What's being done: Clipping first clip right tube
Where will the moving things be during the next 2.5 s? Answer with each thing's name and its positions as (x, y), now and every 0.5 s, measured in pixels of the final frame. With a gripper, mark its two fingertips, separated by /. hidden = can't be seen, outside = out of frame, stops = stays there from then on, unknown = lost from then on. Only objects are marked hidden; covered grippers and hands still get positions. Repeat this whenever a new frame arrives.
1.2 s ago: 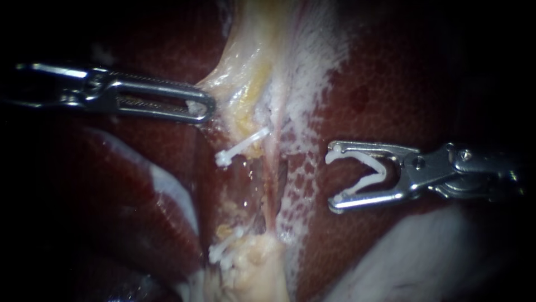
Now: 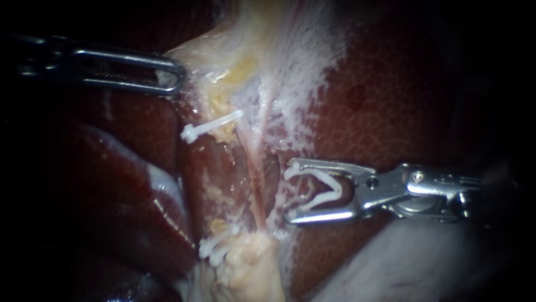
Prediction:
white V-shaped surgical clip: (316, 190) (293, 201) (271, 213) (263, 219) stops
right gripper: (289, 162)/(286, 219) (270, 175)/(263, 230) (251, 188)/(241, 241) (244, 195)/(234, 245) (243, 199)/(236, 244) (238, 201)/(232, 239)

